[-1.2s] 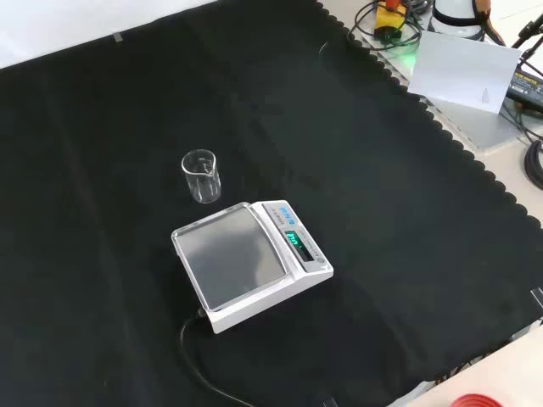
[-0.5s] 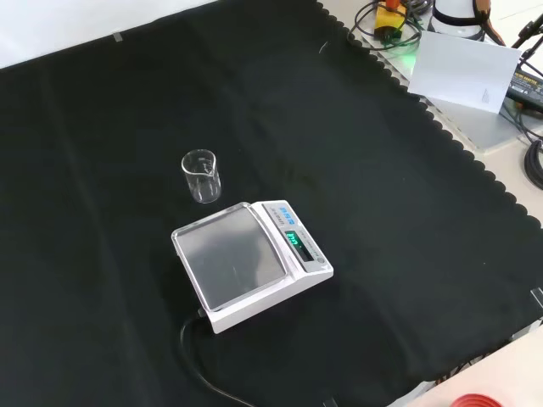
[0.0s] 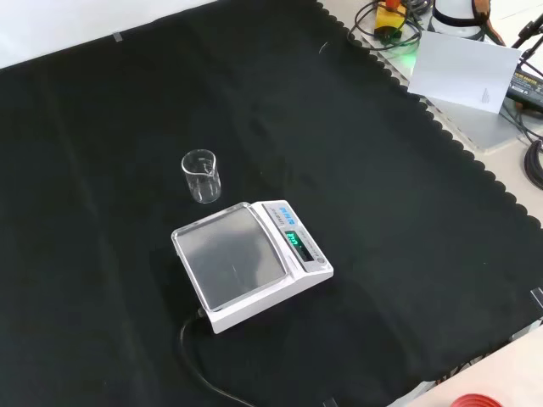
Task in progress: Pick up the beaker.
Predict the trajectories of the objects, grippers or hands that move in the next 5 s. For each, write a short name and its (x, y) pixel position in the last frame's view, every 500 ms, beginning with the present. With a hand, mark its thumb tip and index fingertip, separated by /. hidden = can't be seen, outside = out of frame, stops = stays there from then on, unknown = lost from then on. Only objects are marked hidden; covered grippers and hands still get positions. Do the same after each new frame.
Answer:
white five-fingered robot hand: outside outside outside outside (250, 31)/(173, 21) (234, 62)/(155, 42) (233, 105)/(157, 86) (240, 136)/(166, 123) (241, 154)/(168, 144) (242, 173)/(171, 165) (227, 170)/(159, 161)

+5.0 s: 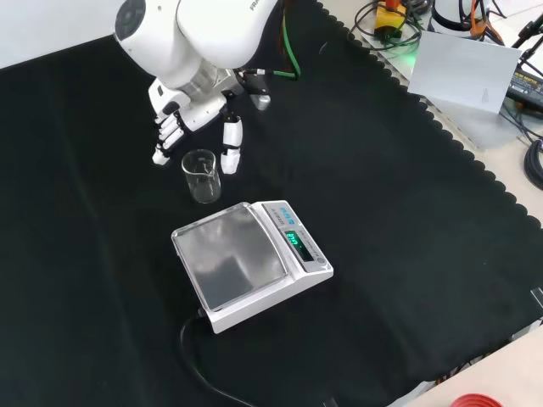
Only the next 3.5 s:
clear glass beaker: (202, 176) (202, 176) (202, 176) (202, 176) (203, 175) (207, 173) (207, 163) (201, 144)
white five-fingered robot hand: (227, 170)/(159, 161) (225, 176)/(159, 168) (221, 183)/(154, 172) (223, 186)/(163, 178) (224, 187)/(173, 181) (222, 187)/(182, 178) (219, 179)/(185, 168) (215, 160)/(178, 148)

